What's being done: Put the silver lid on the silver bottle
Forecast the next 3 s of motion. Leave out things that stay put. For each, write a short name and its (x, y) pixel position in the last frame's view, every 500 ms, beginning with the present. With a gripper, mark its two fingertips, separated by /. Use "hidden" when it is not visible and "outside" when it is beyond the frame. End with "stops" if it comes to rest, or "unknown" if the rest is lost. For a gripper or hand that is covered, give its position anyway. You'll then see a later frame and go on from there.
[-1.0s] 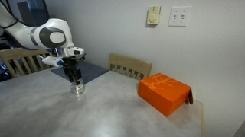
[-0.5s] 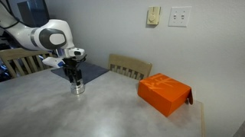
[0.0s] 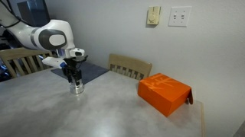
gripper: (78, 84)/(71, 82) (77, 83)/(69, 81) (77, 83)/(70, 81) (77, 85)/(70, 82) (78, 87)/(71, 84) (79, 85)/(69, 82) (76, 81)/(67, 77)

